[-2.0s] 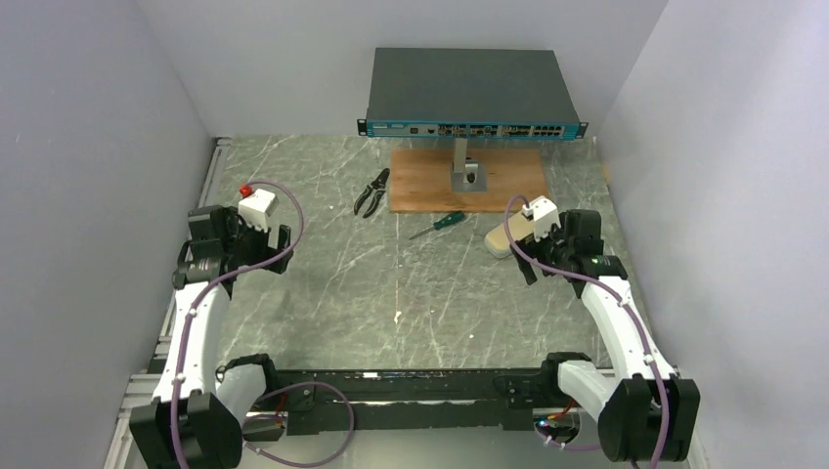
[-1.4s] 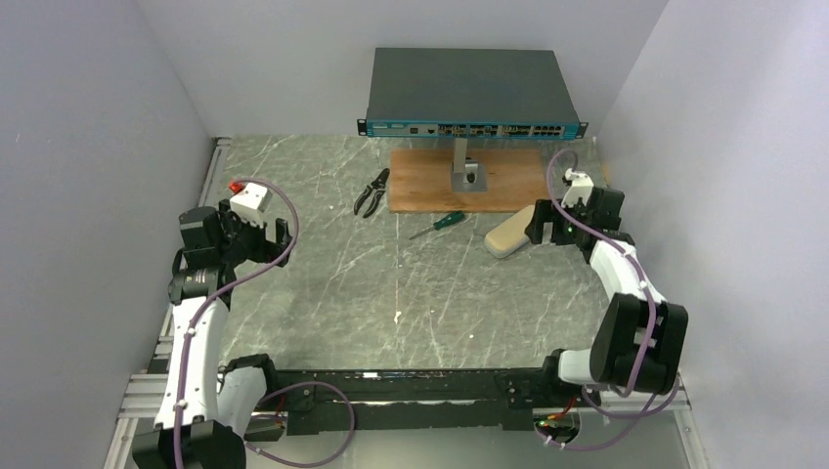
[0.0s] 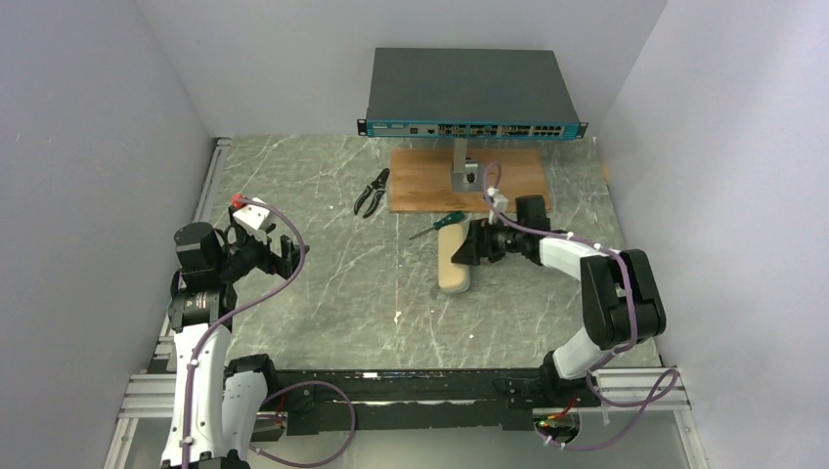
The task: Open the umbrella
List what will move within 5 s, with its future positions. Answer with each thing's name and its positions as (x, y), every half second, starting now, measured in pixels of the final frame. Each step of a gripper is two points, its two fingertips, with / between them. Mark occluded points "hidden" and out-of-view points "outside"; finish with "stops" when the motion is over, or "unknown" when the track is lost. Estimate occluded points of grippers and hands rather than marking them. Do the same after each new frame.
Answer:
beige zippered case: (453, 258) (438, 269) (438, 269) (438, 269) (438, 269) (438, 269) (438, 269) (434, 269) stops
robot's left gripper: (276, 225)/(308, 246) (305, 239)/(329, 269) (386, 287)/(386, 308) (411, 313)/(410, 324) (413, 308)/(413, 316) (410, 298)/(411, 305) (414, 300)/(415, 306) (415, 293)/(417, 303) (415, 298)/(415, 298) (410, 292)/(413, 306) (410, 286)/(412, 300)
robot's right gripper: (452, 259)/(468, 254) (444, 262)/(460, 254) (441, 273)/(455, 268) (457, 250)/(470, 233) (465, 267)/(469, 236) (461, 264)/(447, 229) (457, 281)/(439, 249) (450, 278)/(436, 246) (449, 279)/(437, 251) stops

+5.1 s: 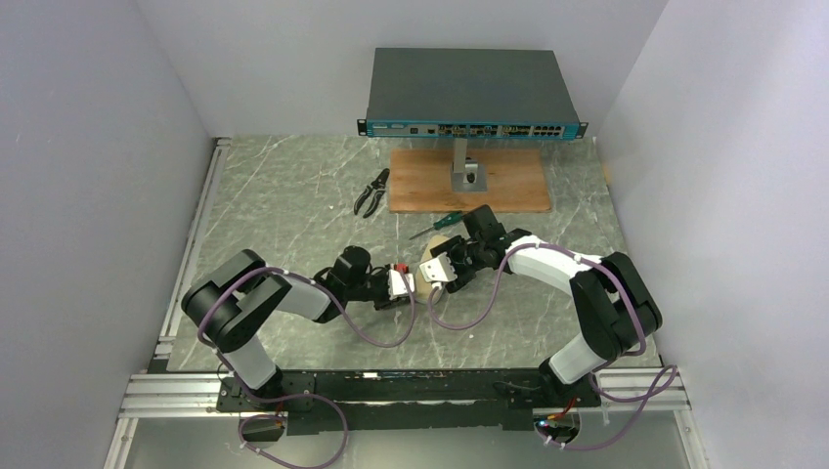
robot's left gripper: (411, 287)/(412, 297) (412, 290)/(412, 290) (411, 299)/(411, 299) (402, 285)/(402, 285) (402, 274)/(402, 274) (403, 273)/(403, 273) (401, 276)/(401, 276) (396, 271)/(396, 271) (397, 268)/(397, 268) (395, 273)/(395, 273) (410, 278)/(410, 278)
robot's right gripper: (446, 277)/(437, 257) (445, 276)/(437, 258) (443, 274)/(437, 256) (444, 277)/(441, 254) (450, 280)/(449, 247) (442, 261)/(443, 243) (438, 267)/(442, 252) (439, 288)/(447, 255) (439, 281)/(441, 254) (440, 274)/(441, 270) (434, 282)/(443, 269)

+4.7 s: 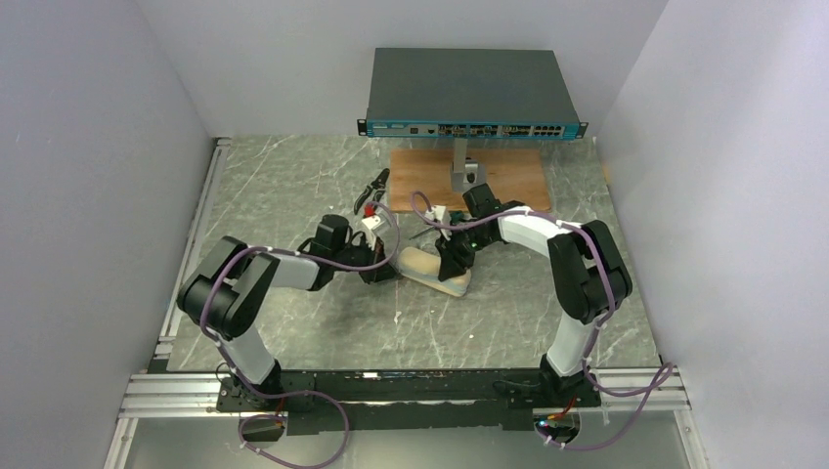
robot's left gripper: (401, 276)/(401, 276) (400, 276)/(400, 276) (402, 268)/(402, 268) (403, 269)/(403, 269) (416, 308)/(416, 308) (409, 300)/(409, 300) (398, 282)/(398, 282) (398, 282)/(398, 282) (396, 284)/(396, 284) (396, 292)/(396, 292) (395, 283)/(395, 283)
robot's right gripper: (440, 276)/(442, 270) (434, 281)/(445, 268) (420, 256)/(436, 249) (418, 249)/(420, 249) (429, 251)/(431, 251) (452, 252)/(464, 256) (464, 266)/(475, 239) (443, 287)/(437, 251) (439, 282)/(434, 257) (433, 278)/(433, 255) (441, 286)/(443, 255)

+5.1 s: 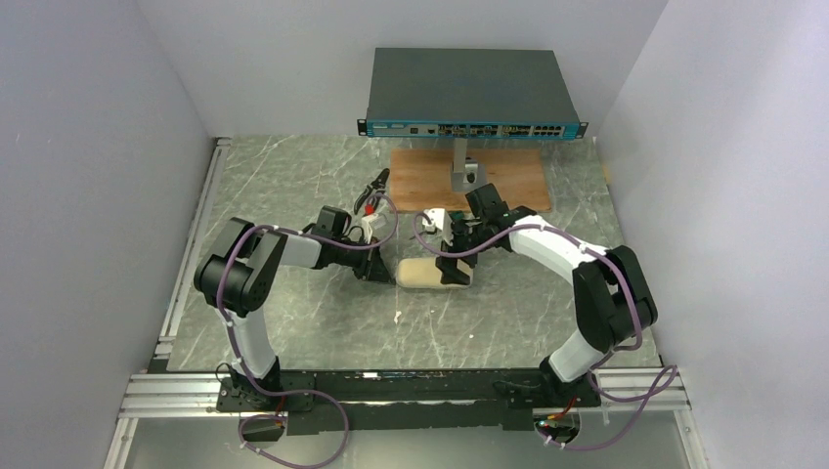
beige zippered case: (434, 273) (434, 277) (435, 282) (435, 285) (435, 280) (434, 276) (435, 270) (429, 273) (426, 276) (427, 276) (464, 272)
tan patterned folding umbrella: hidden hidden hidden hidden hidden hidden hidden (435, 268) (434, 268) (435, 268) (476, 265)
robot's left gripper: (395, 282)/(395, 282) (394, 280)/(394, 280) (396, 280)/(396, 280) (399, 281)/(399, 281) (406, 287)/(406, 287) (426, 301)/(426, 301) (381, 260)/(391, 288) (331, 226)/(354, 251) (348, 229)/(364, 258) stops
robot's right gripper: (441, 282)/(444, 250) (435, 271)/(436, 267) (435, 273)/(437, 271) (436, 281)/(439, 279) (435, 276)/(439, 275) (434, 273)/(438, 272) (434, 266)/(448, 253) (424, 287)/(429, 273) (425, 304)/(430, 284) (442, 270)/(455, 252) (428, 284)/(443, 262)

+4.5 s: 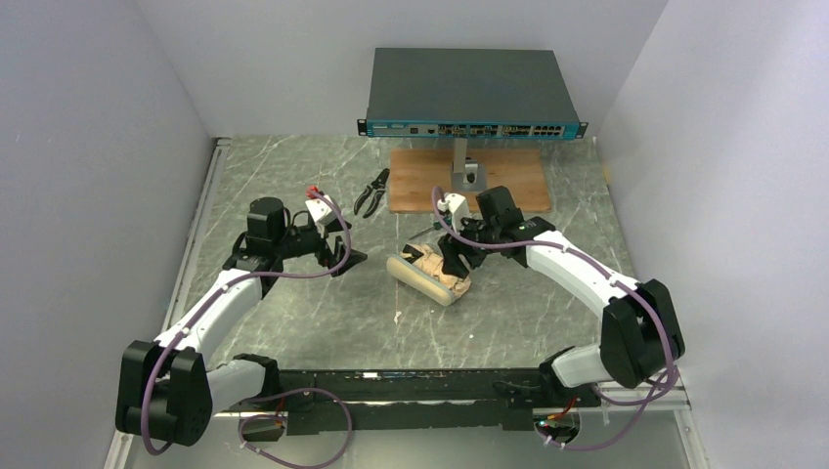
beige zippered case: (427, 276) (467, 271) (507, 267) (547, 262) (511, 246) (501, 267) (500, 277) (501, 274) (509, 270) (525, 266) (525, 266)
tan patterned folding umbrella: (435, 268) (479, 264) (523, 260) (568, 257) (534, 229) (520, 255) (516, 268) (516, 266) (524, 262) (540, 258) (540, 258)
robot's left gripper: (352, 227)/(367, 256) (350, 229)/(365, 258) (336, 225)/(355, 253) (329, 222)/(350, 249) (309, 213)/(334, 237) (308, 220)/(333, 245) stops
robot's right gripper: (442, 271)/(455, 253) (429, 283)/(443, 261) (442, 275)/(445, 271) (557, 268)/(565, 262) (554, 213)/(561, 206) (518, 275)/(525, 268) (510, 270)/(528, 252) (503, 266)/(519, 250) (513, 269)/(523, 259) (523, 259)/(542, 243) (527, 258)/(539, 248)

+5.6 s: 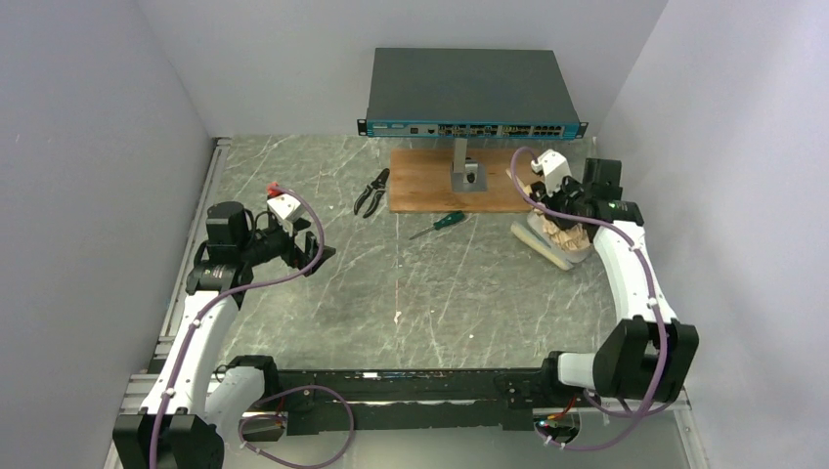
tan patterned folding umbrella: (557, 220) (521, 277) (518, 268) (452, 276) (427, 293) (426, 297) (424, 305) (424, 309) (425, 308) (423, 302) (420, 295)
robot's left gripper: (311, 224)/(335, 250) (309, 222)/(333, 247) (313, 228)/(335, 257) (352, 245)/(358, 284) (372, 275)/(370, 298) (346, 275)/(346, 275) (337, 246)/(337, 286) (372, 275)/(361, 305) (352, 277)/(349, 287) (311, 266)/(309, 276) (303, 257)/(302, 267)
robot's right gripper: (549, 213)/(552, 211) (505, 272)/(507, 270) (514, 260)/(516, 258) (435, 277)/(435, 273) (420, 293)/(420, 289) (430, 304)/(430, 300) (433, 308)/(434, 304) (423, 304)/(424, 301) (430, 306)/(430, 303) (454, 312)/(455, 308) (461, 302)/(461, 298)

